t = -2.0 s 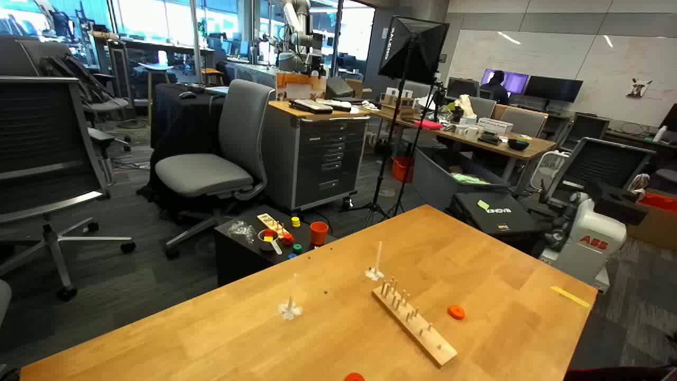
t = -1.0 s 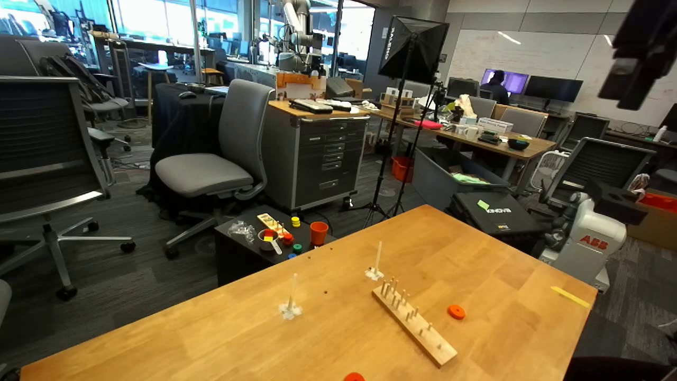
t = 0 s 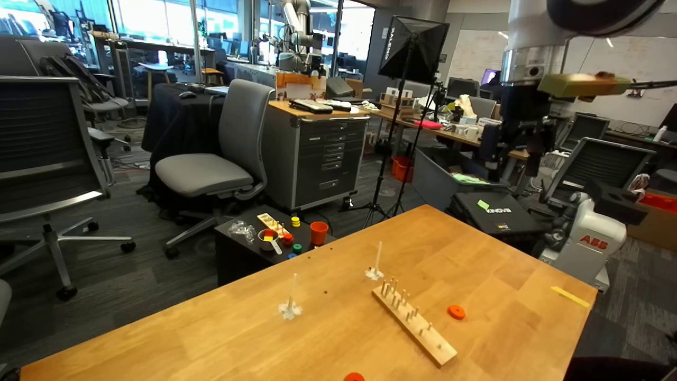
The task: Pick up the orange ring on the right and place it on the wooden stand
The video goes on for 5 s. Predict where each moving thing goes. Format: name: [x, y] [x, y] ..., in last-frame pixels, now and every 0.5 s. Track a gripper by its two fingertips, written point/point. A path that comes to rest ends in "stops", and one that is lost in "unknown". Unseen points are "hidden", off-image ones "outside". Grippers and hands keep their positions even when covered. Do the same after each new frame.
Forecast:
orange ring: [456, 312] [456, 312] [456, 312] [456, 312] [456, 312] [456, 312] [456, 312] [456, 312] [454, 308] [445, 306] [434, 311]
gripper: [530, 176]/[495, 182] [527, 253]/[491, 263] [501, 271]/[464, 277] [498, 273]/[462, 279] [480, 288]/[443, 288] [482, 305]/[444, 304] [483, 314]/[445, 313] [472, 317]/[445, 316] [465, 314]/[448, 314] [452, 302]/[434, 302] [436, 304]/[418, 304]

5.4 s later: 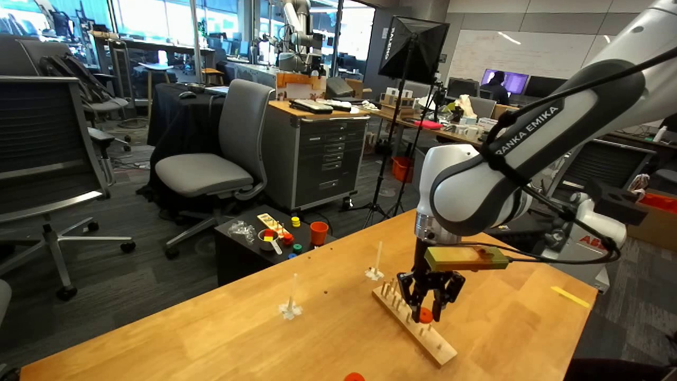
orange ring: [425, 315] [429, 327] [434, 329] [432, 332] [428, 331] [425, 327] [422, 321] [419, 319] [419, 321] [416, 324] [413, 324]
gripper: [435, 319]/[416, 321] [439, 331]/[420, 333] [444, 332]/[426, 334] [444, 336]/[425, 338] [439, 336]/[420, 339] [434, 330]/[416, 332] [430, 324]/[412, 326] [428, 322]/[410, 324] [428, 324]/[410, 326] [426, 327]/[408, 330] [421, 327]/[403, 330]

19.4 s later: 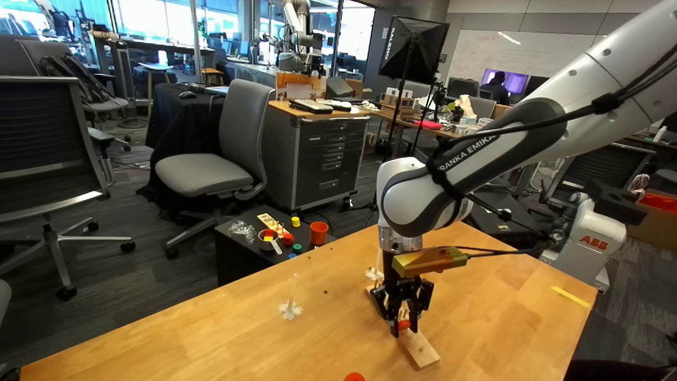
gripper: [414, 331]/[396, 335] [415, 331]/[398, 335] [416, 334]/[399, 340] [418, 342]/[401, 348] [419, 343]/[401, 349] [421, 345]/[404, 351] [423, 339]/[406, 344] [422, 323]/[404, 328] [412, 307]/[395, 311] [404, 306]/[387, 310] [401, 314]/[383, 318]

